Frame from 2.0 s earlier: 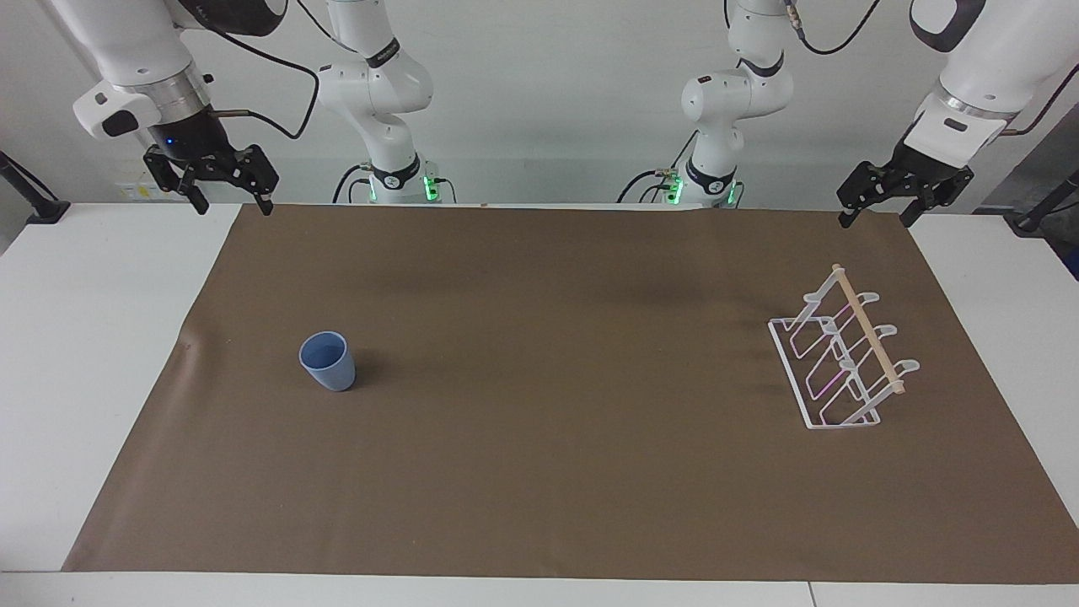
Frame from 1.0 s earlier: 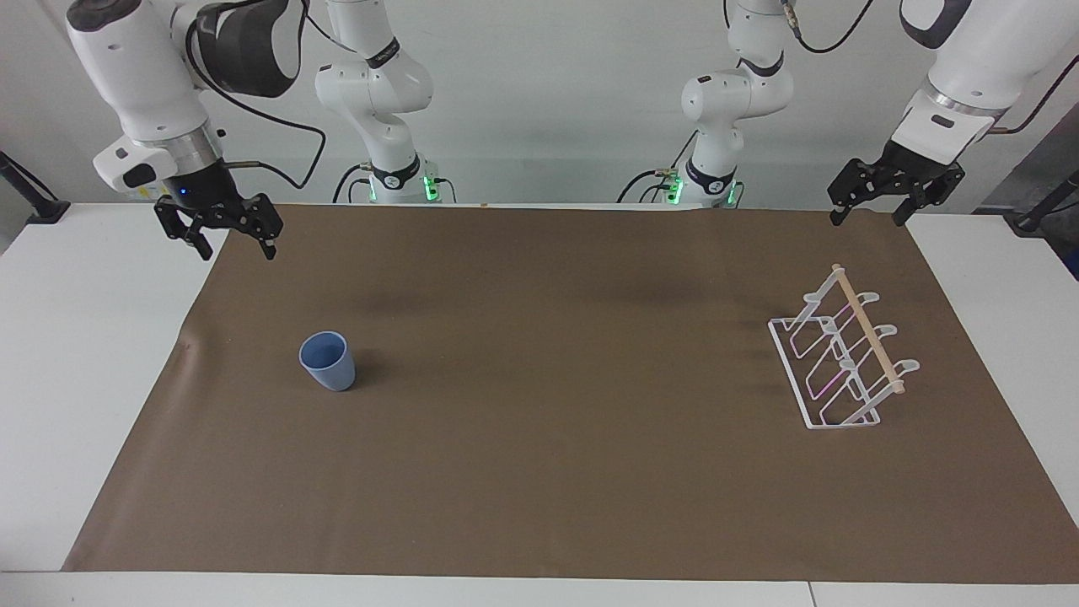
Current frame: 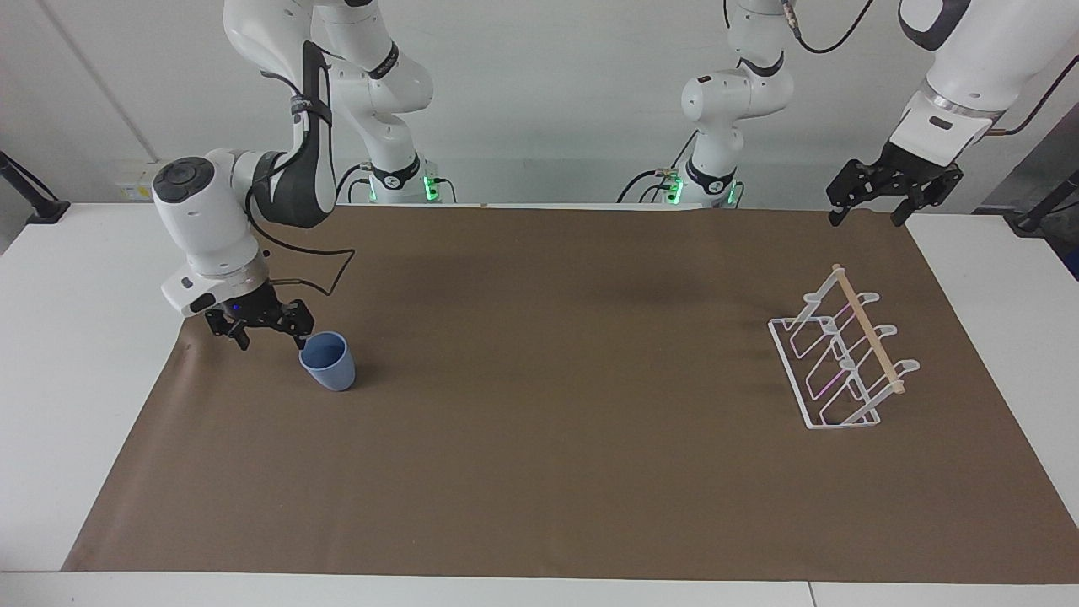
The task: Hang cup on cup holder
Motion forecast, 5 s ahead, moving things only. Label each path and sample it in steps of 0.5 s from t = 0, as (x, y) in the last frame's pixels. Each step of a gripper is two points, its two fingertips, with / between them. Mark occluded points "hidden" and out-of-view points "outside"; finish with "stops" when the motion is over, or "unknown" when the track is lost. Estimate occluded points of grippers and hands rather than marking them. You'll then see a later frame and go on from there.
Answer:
blue plastic cup: (329, 361) (329, 361) (329, 361) (329, 361) (329, 361) (329, 361) (327, 358) (326, 357) (318, 345) (335, 304) (373, 246)
robot's left gripper: (837, 221)/(896, 221) (820, 220)/(879, 222) (824, 220)/(883, 221) (817, 220)/(876, 221) (814, 222)/(872, 221) (805, 224)/(859, 222) (805, 225)/(859, 222) (799, 227)/(848, 222) (792, 235)/(827, 217) (785, 244)/(787, 217) (770, 235)/(749, 202)
robot's right gripper: (246, 347)/(299, 346) (259, 348)/(311, 346) (265, 350)/(316, 349) (268, 349)/(318, 348) (277, 351)/(325, 351) (284, 354)/(321, 355) (296, 357)/(310, 357) (302, 357)/(306, 357) (296, 351)/(300, 351) (302, 307)/(305, 306) (340, 255)/(343, 254)

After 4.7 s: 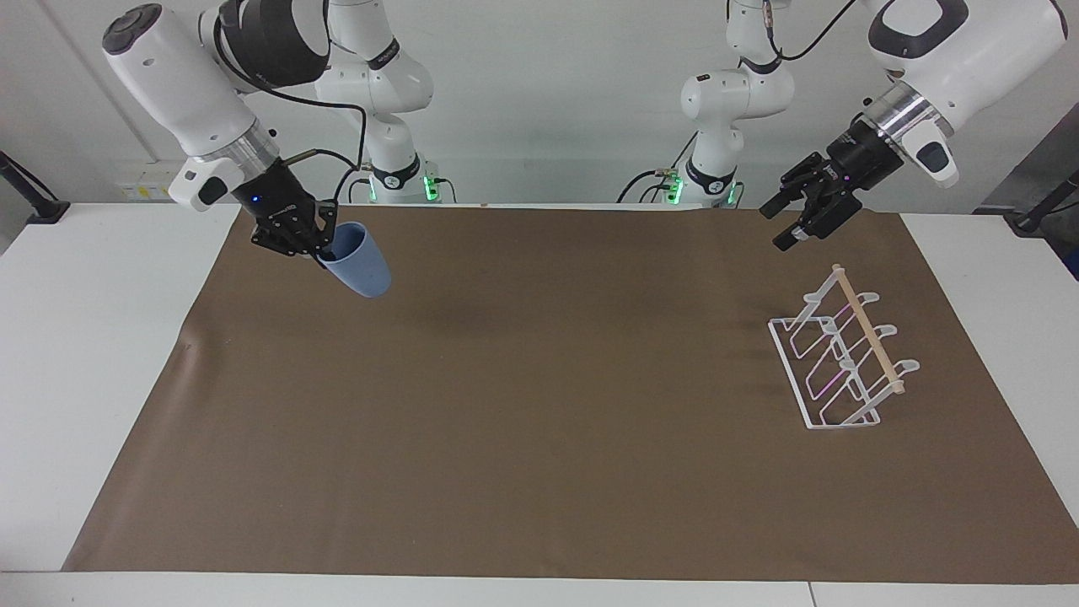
blue plastic cup: (356, 260) (390, 233) (427, 218) (495, 209) (558, 199) (590, 184) stops
robot's left gripper: (781, 246)/(768, 217) (754, 226)/(731, 190) (703, 217)/(689, 180) (643, 210)/(631, 174) (631, 234)/(615, 198) (650, 240)/(628, 204) (635, 235)/(617, 201) (626, 231)/(610, 197) (613, 227)/(602, 198) stops
robot's right gripper: (323, 273)/(327, 272) (360, 242)/(364, 241) (396, 230)/(399, 228) (488, 226)/(491, 224) (537, 209)/(540, 207) (562, 198)/(565, 196) (562, 198)/(565, 196) (564, 200)/(567, 197) (563, 201)/(566, 199) (560, 201)/(563, 199) (558, 201)/(570, 192)

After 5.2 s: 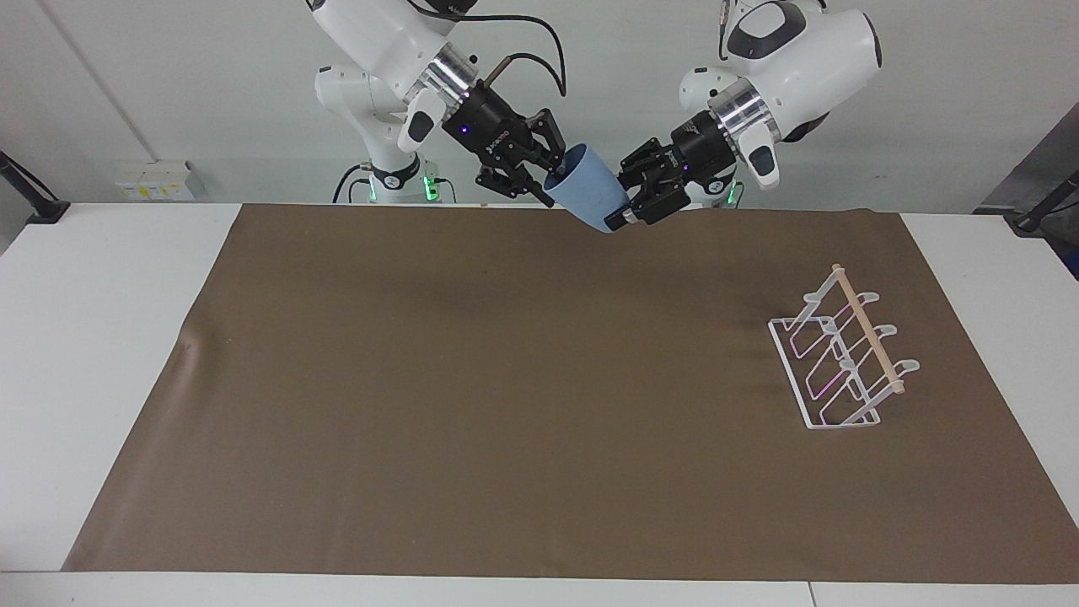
blue plastic cup: (588, 187) (609, 200) (655, 234) (700, 253) (801, 282) (875, 323) (895, 345) (894, 360) (887, 363) (869, 363) (826, 383)
robot's left gripper: (609, 225)/(602, 200) (629, 236)/(622, 210) (674, 260)/(671, 236) (749, 284)/(751, 260) (859, 312)/(866, 288) (905, 353)/(922, 327) (923, 368)/(942, 340) (920, 380)/(940, 351) (901, 382)/(921, 354) (886, 380)/(906, 353) (870, 381)/(897, 349)
robot's right gripper: (550, 205)/(576, 186) (535, 208)/(579, 173) (514, 217)/(559, 181) (441, 246)/(496, 213) (376, 246)/(437, 225) (308, 236)/(369, 224) (278, 228)/(338, 221) (260, 230)/(319, 226) (252, 230)/(311, 226) (235, 232)/(296, 231) (234, 230)/(294, 234)

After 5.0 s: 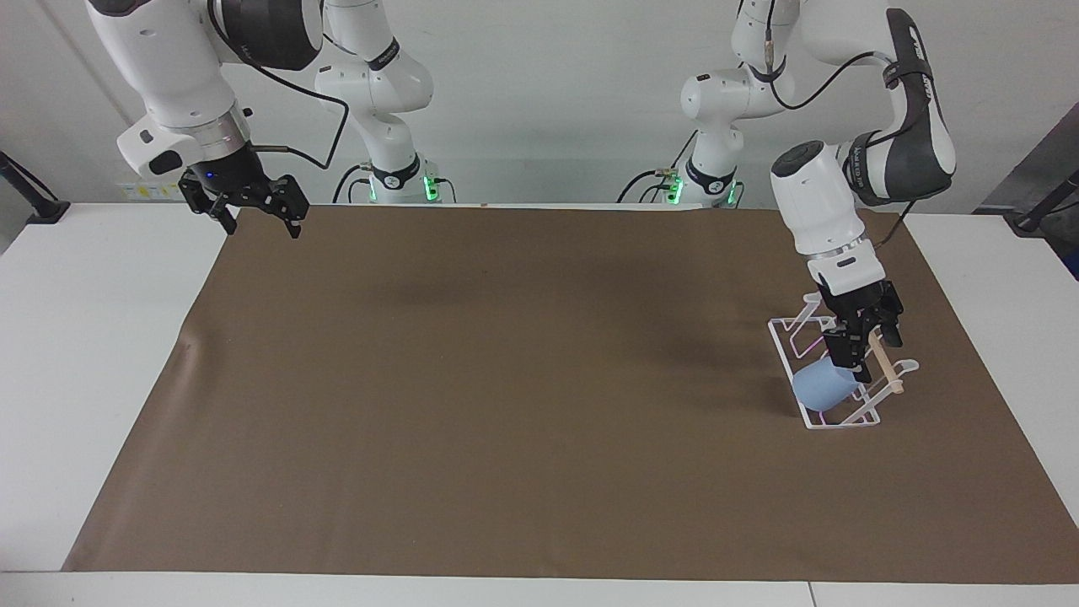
robot's left gripper: (870, 381)/(897, 350) (865, 381)/(889, 347) (849, 380)/(872, 350) (830, 366)/(856, 339) (814, 302)/(864, 287) (796, 270)/(850, 264) (805, 249)/(863, 243) (808, 250)/(868, 248) (797, 241)/(856, 242) (804, 232)/(865, 233) (803, 231)/(864, 232)

